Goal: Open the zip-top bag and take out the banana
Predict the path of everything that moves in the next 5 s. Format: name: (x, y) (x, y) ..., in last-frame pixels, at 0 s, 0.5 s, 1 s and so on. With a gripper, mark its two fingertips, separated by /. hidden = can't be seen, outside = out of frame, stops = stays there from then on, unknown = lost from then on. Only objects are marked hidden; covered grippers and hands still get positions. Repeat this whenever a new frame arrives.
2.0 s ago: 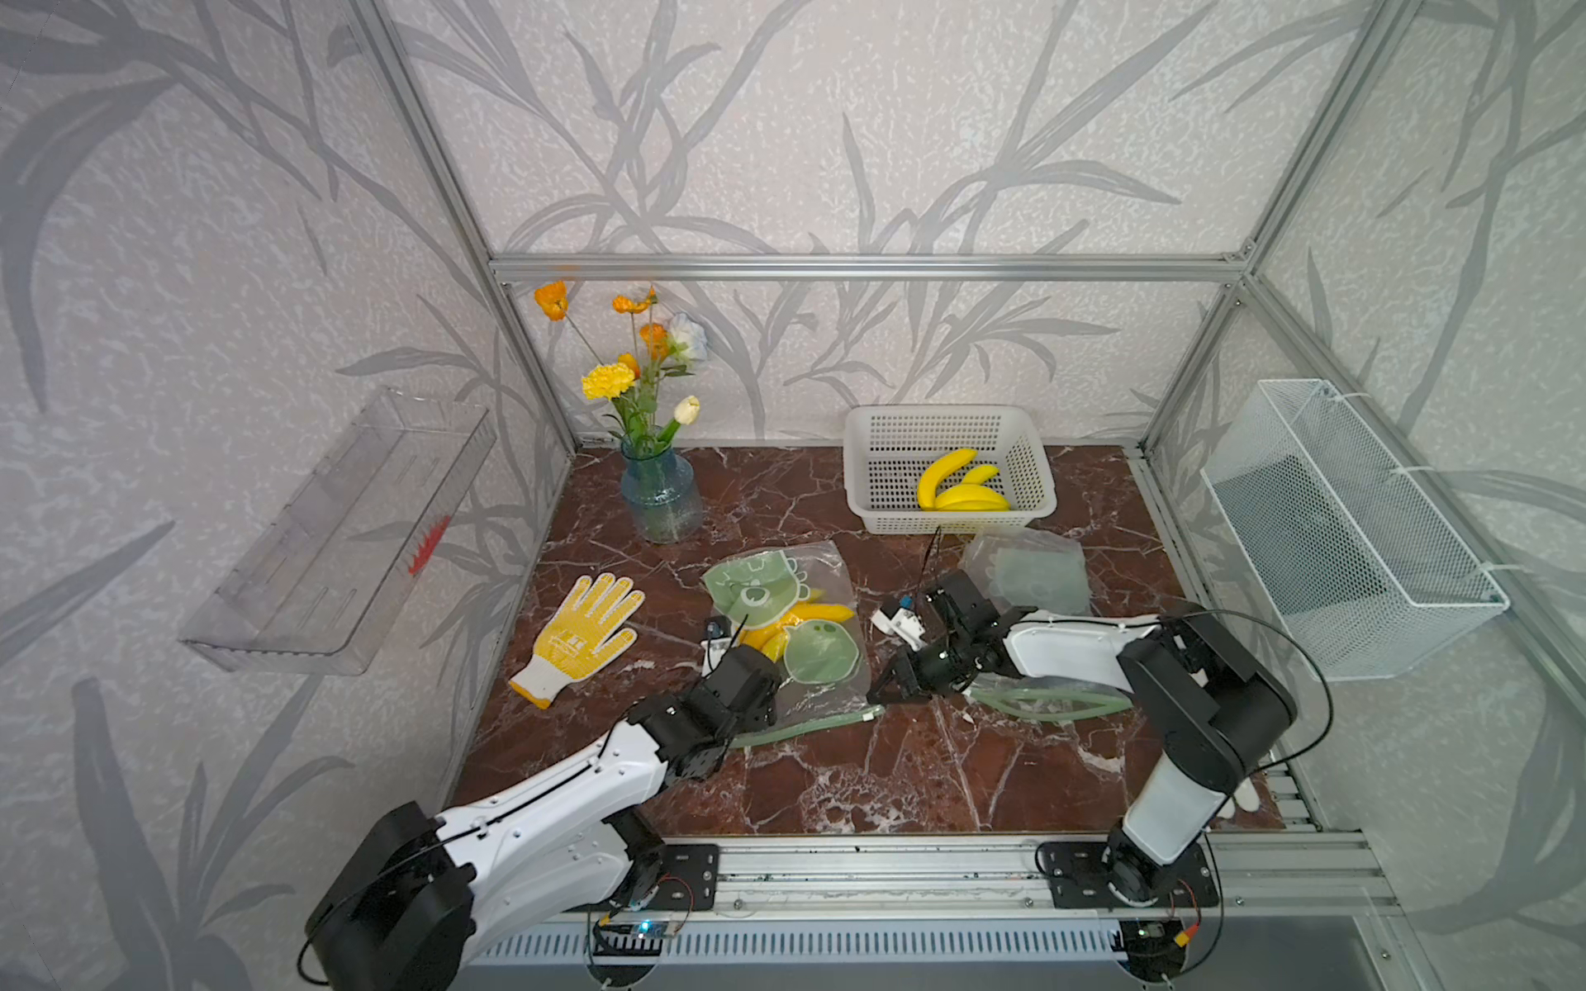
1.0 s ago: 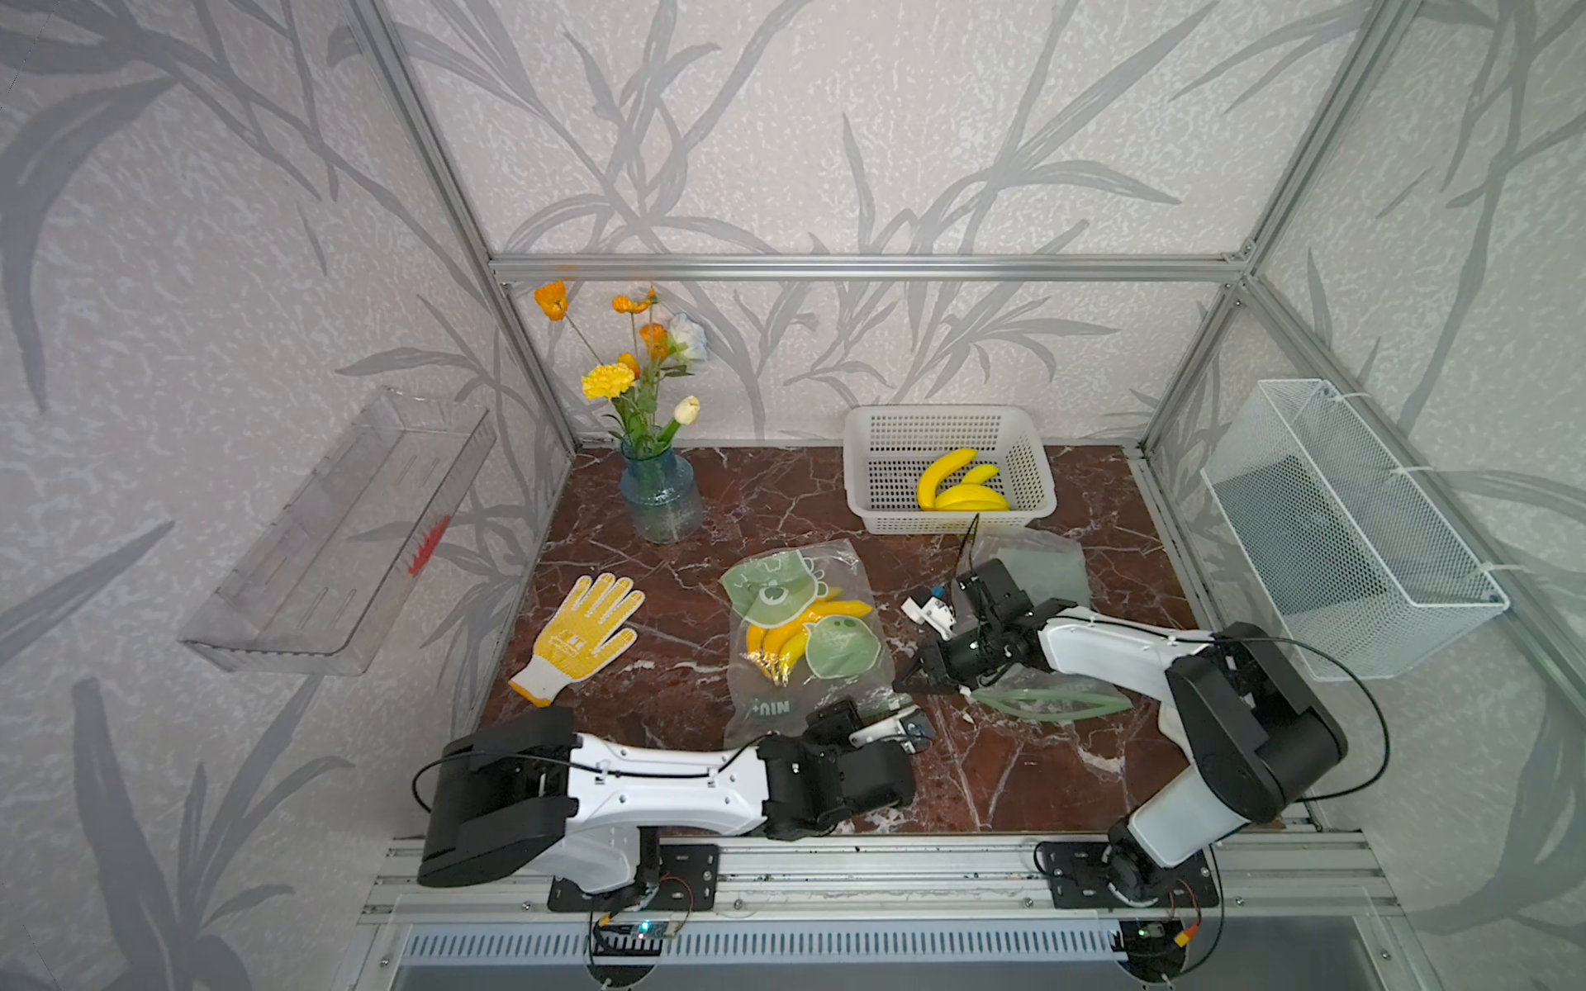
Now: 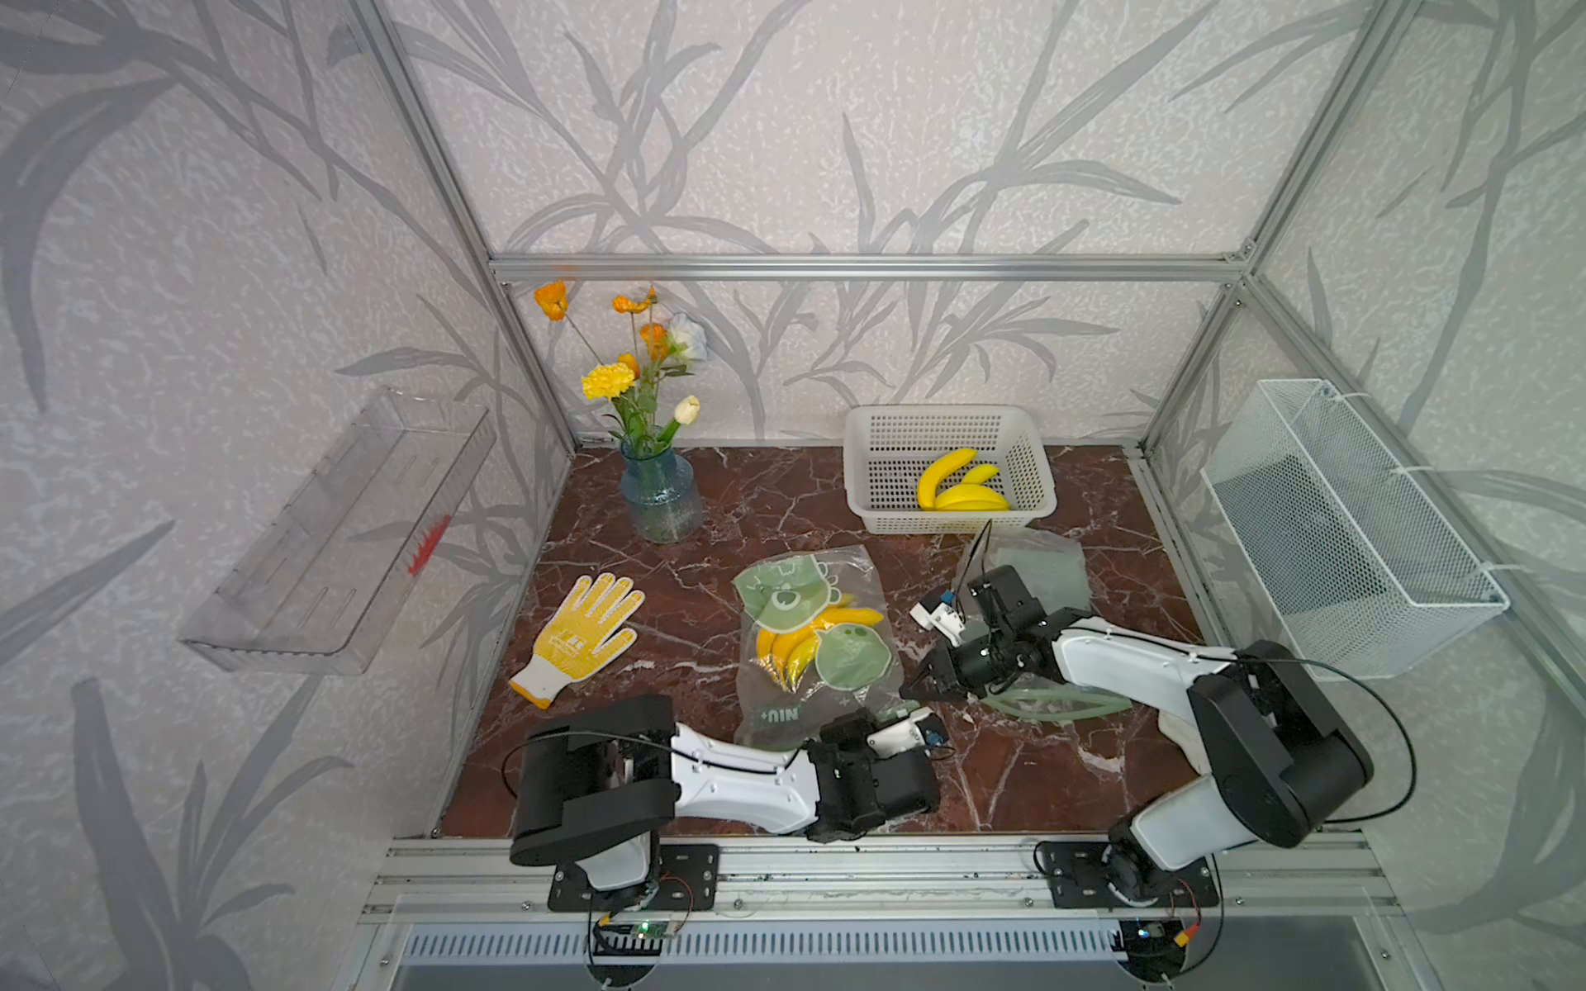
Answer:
robot's left gripper: (864, 712)/(870, 725) (872, 716)/(874, 719) (872, 702)/(874, 704) (875, 692)/(877, 694) (877, 693)/(878, 695) (877, 688)/(878, 690) (876, 688)/(877, 689) (875, 689)/(876, 690) (871, 655)/(893, 679) (872, 647)/(891, 669) (881, 646)/(895, 663)
robot's right gripper: (901, 694)/(902, 694) (904, 692)/(907, 693) (916, 661)/(943, 650) (914, 670)/(931, 636) (905, 677)/(912, 642) (900, 669)/(903, 646) stops

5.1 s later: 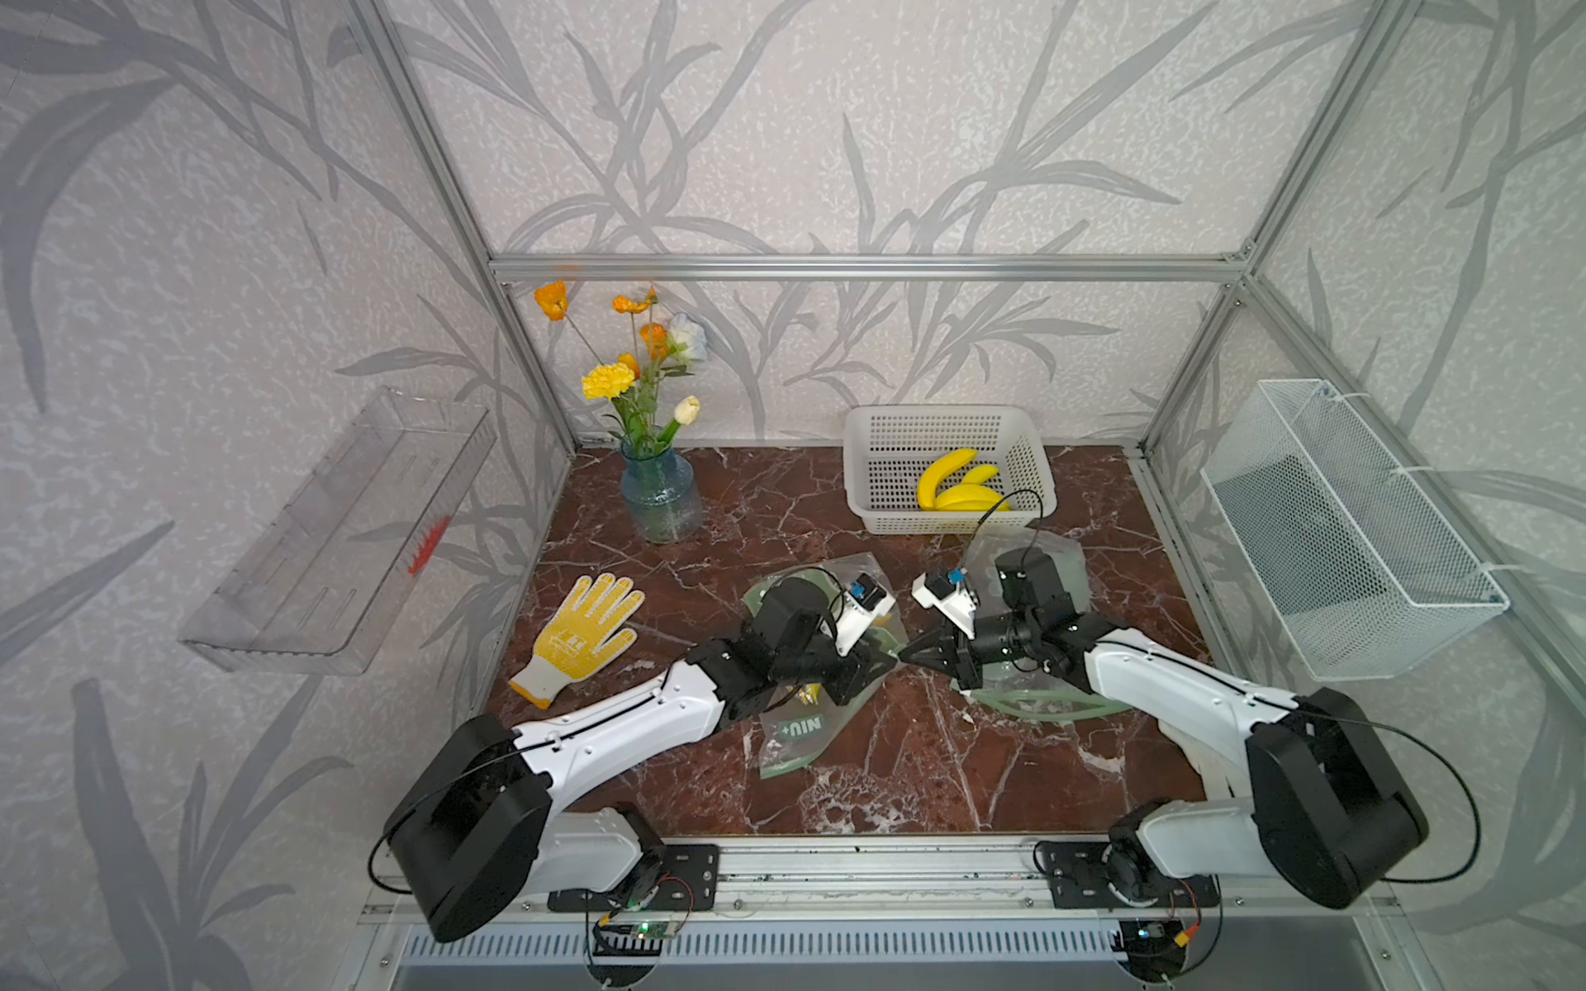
clear zip-top bag with green print: (823, 652) (823, 652) (823, 652) (823, 652) (823, 652) (823, 651) (823, 647) (833, 635) (845, 626) (857, 619) (857, 619)
yellow banana: (820, 664) (820, 664) (820, 664) (820, 664) (820, 664) (820, 664) hidden (838, 644) (848, 639) (860, 634) (860, 634)
yellow banana: (855, 624) (855, 624) (855, 624) (855, 624) (855, 624) (855, 623) (853, 618) (856, 607) (866, 598) stops
robot's left gripper: (881, 648)/(895, 664) (883, 652)/(896, 668) (889, 650)/(898, 661) (889, 651)/(896, 661) (890, 655)/(893, 660) (889, 653)/(892, 656) (878, 662)/(881, 665) (862, 691)/(865, 695) (850, 714)/(854, 718) (839, 726)/(844, 730) (836, 727)/(844, 735)
robot's right gripper: (901, 657)/(901, 655) (900, 653)/(900, 651) (900, 653)/(900, 651) (900, 653)/(901, 651) (900, 653)/(900, 651) (899, 647)/(899, 645) (900, 642)/(901, 640) (923, 626)/(924, 625) (946, 609)/(947, 608) stops

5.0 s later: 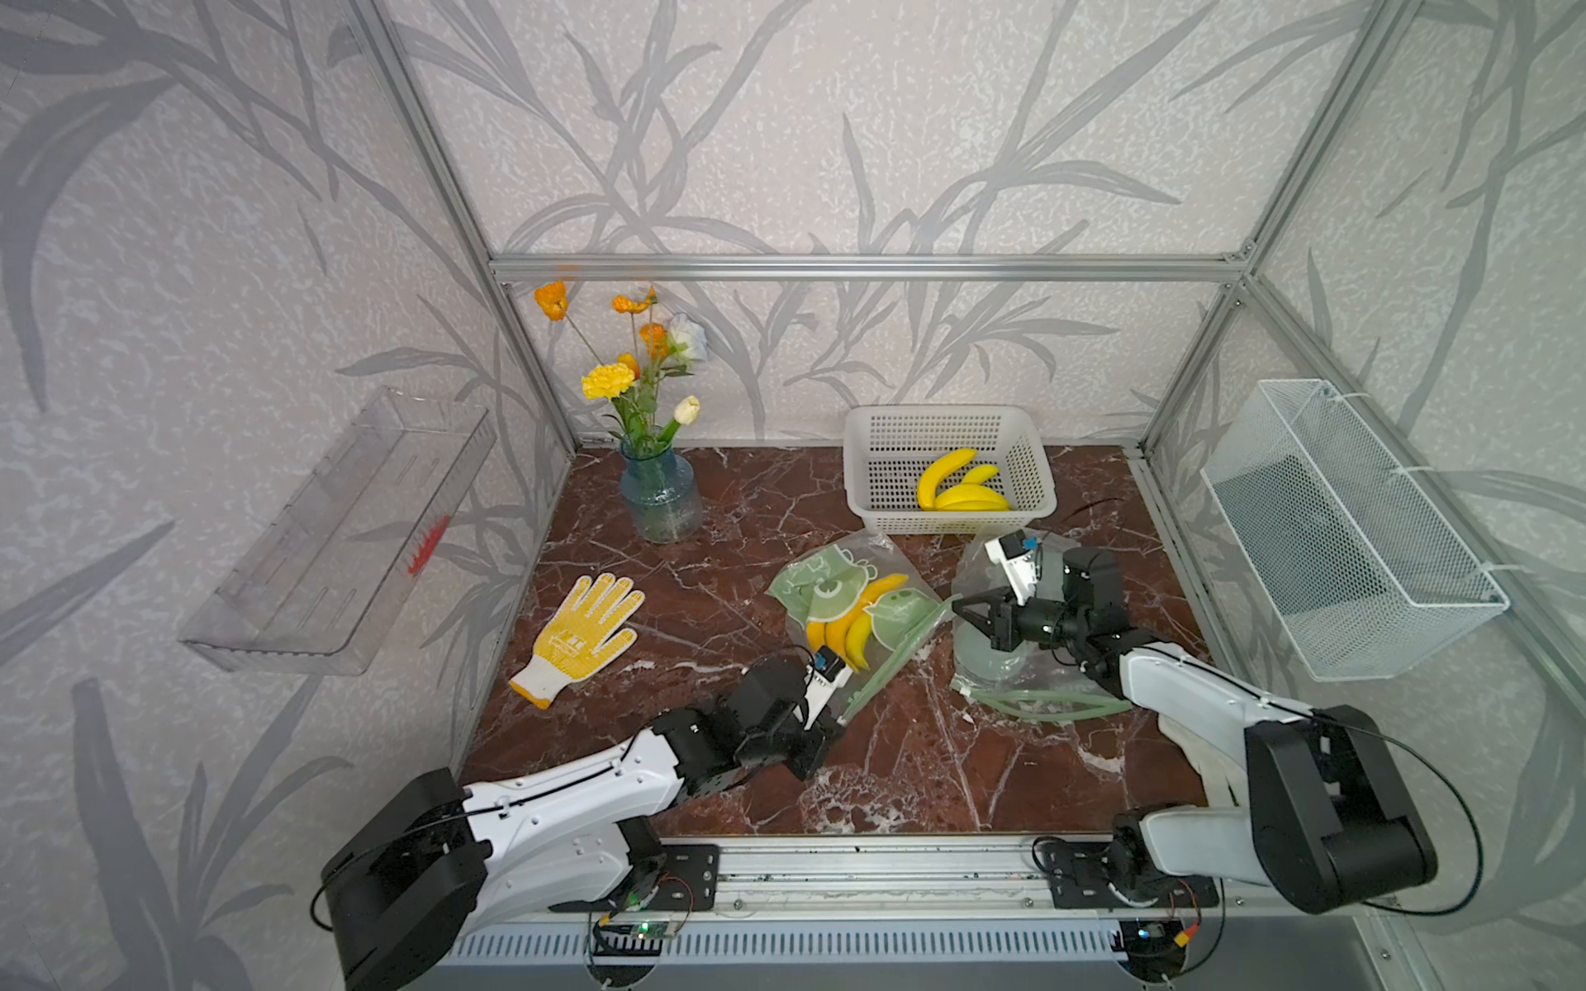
robot's left gripper: (836, 727)/(844, 735) (830, 659)/(862, 684) (843, 669)/(871, 691) (844, 675)/(868, 695) (851, 689)/(869, 705) (857, 702)/(859, 704) (845, 699)/(846, 700) (852, 696)/(854, 697) (852, 696)/(854, 697) (854, 696)/(855, 697) (860, 679)/(862, 680)
robot's right gripper: (954, 605)/(955, 604) (949, 615)/(950, 614) (950, 612)/(951, 611) (951, 611)/(952, 610) (952, 610)/(953, 609) (958, 620)/(962, 618) (955, 647)/(976, 628) (897, 691)/(915, 669) (890, 686)/(907, 662) (876, 683)/(892, 663) (873, 693)/(887, 679)

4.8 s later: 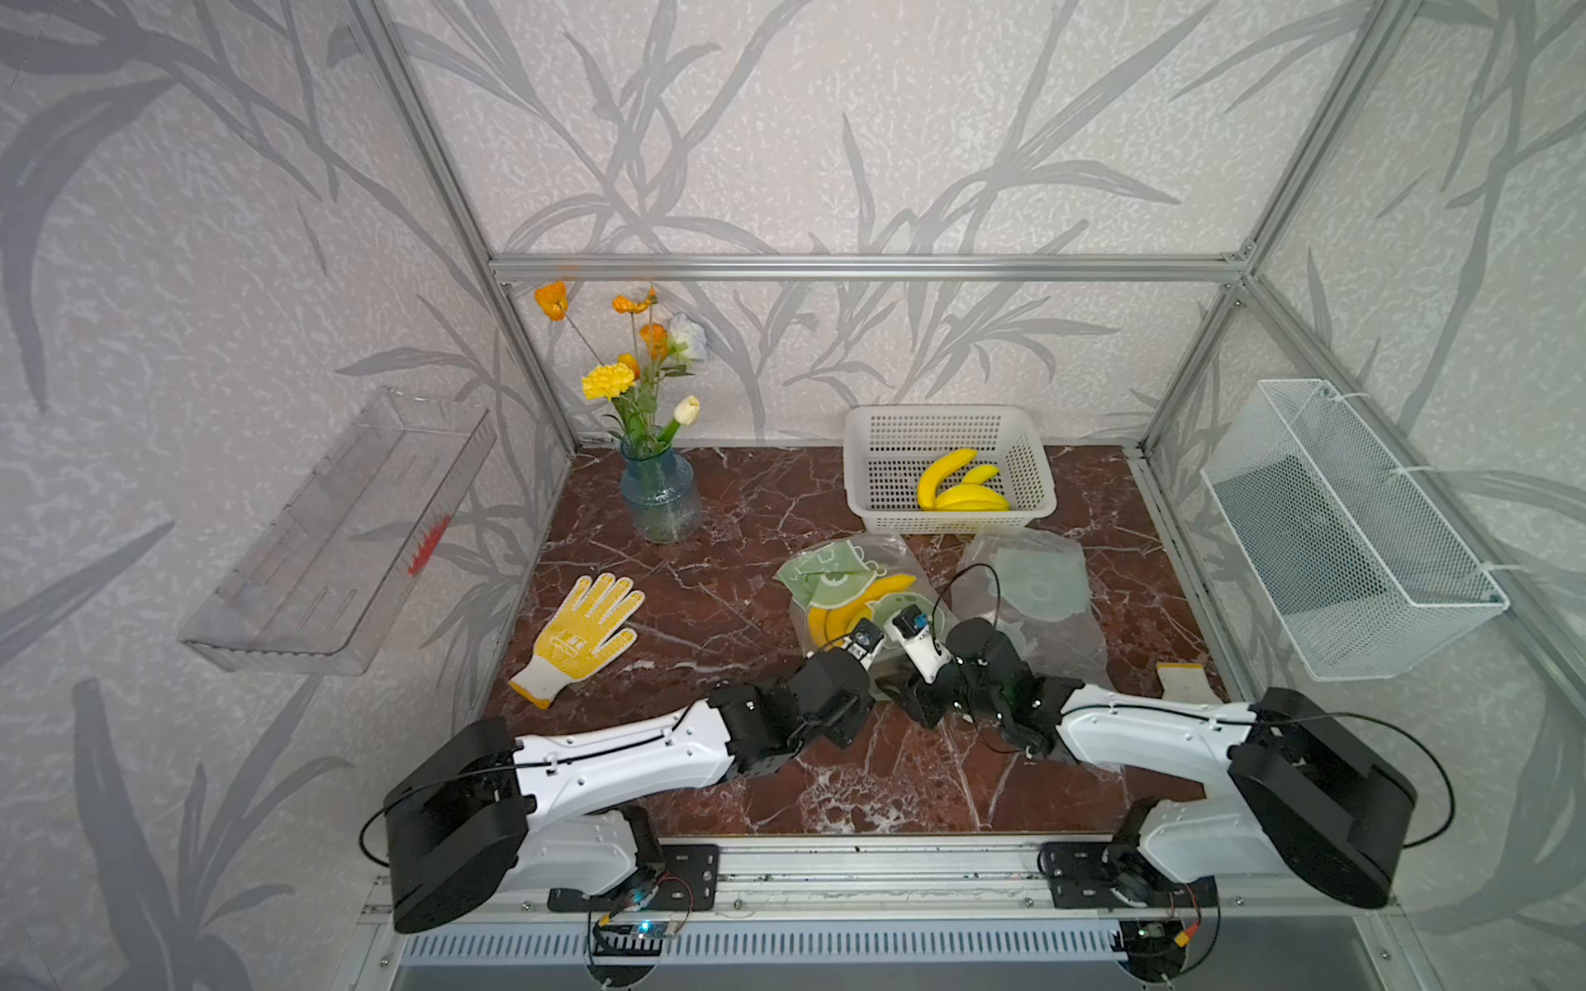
yellow banana: (855, 627) (843, 628) (833, 627) (830, 627) (830, 629) (825, 634) (825, 634) (841, 639) (856, 642) (885, 657) (908, 613)
robot's left gripper: (856, 682)/(858, 684) (851, 677)/(852, 678) (837, 682)/(839, 683) (840, 684)/(842, 685) (843, 688)/(845, 689) (842, 688)/(844, 689) (832, 686)/(834, 687) (823, 679)/(825, 680) stops
robot's right gripper: (877, 684)/(893, 666) (875, 711)/(889, 698) (857, 693)/(880, 675) (846, 672)/(875, 653) (841, 653)/(869, 639) (842, 657)/(862, 647) (850, 664)/(858, 660) (855, 680)/(863, 676) (857, 703)/(863, 698) (883, 729)/(887, 723) (941, 654)/(945, 647)

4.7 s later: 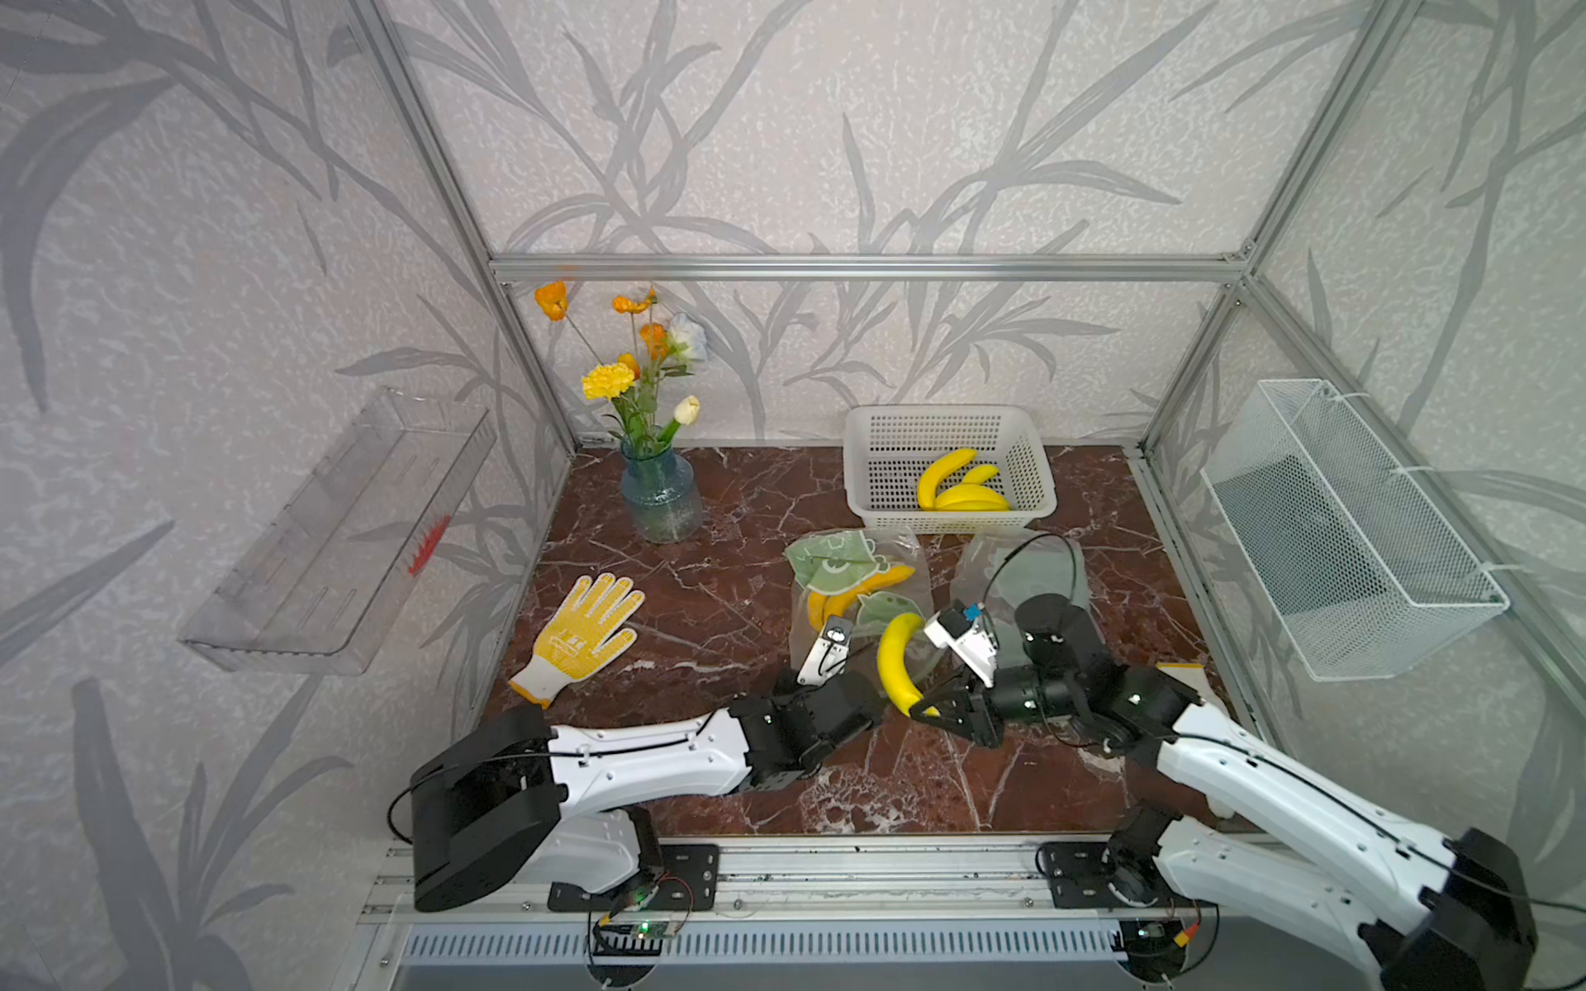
yellow banana: (897, 664) (915, 580) (933, 495) (947, 478) stops
robot's left gripper: (822, 664)/(824, 665) (829, 671)/(831, 671) (848, 674)/(850, 674) stops
robot's right gripper: (912, 713)/(915, 706) (944, 591)/(949, 587) (929, 489)/(937, 488) (935, 508)/(960, 505) (921, 655)/(945, 632) (888, 676)/(910, 658) (853, 650)/(875, 633) (850, 663)/(871, 647) (851, 669)/(871, 654) stops

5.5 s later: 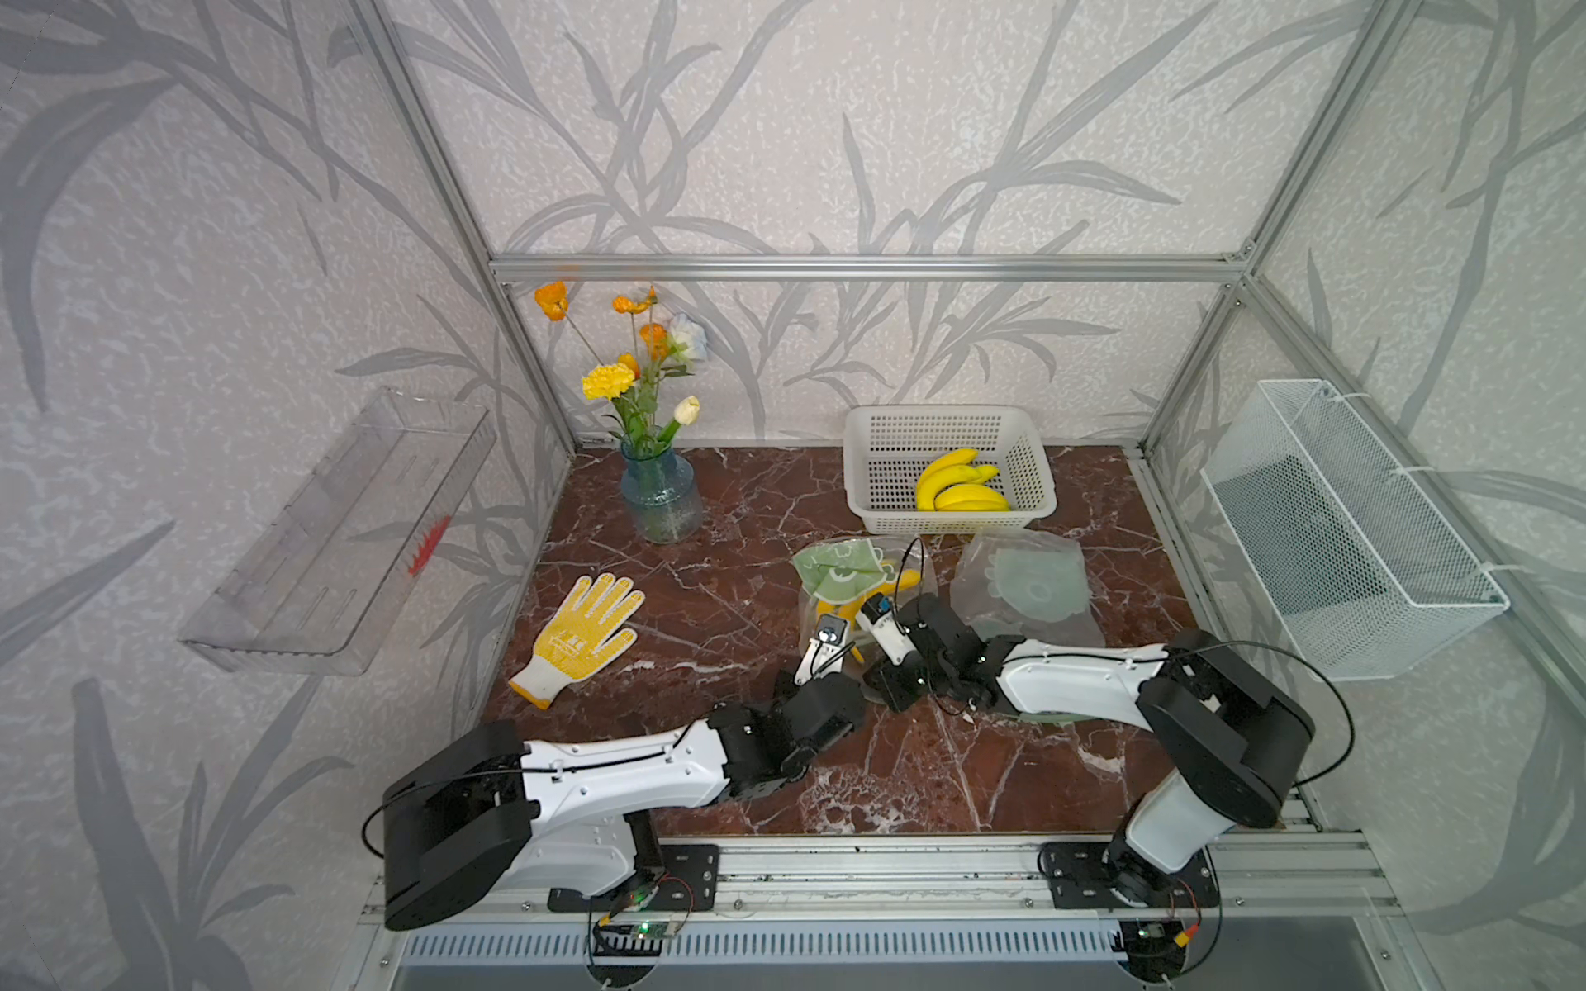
robot's right gripper: (864, 680)/(871, 675) (844, 661)/(861, 649) (845, 655)/(854, 647) (857, 651)/(859, 649) (852, 654)/(864, 645) (849, 642)/(864, 632) (839, 633)/(854, 624) (842, 632)/(850, 627) (854, 644)/(857, 643) (856, 649)/(858, 648) (858, 673)/(860, 672)

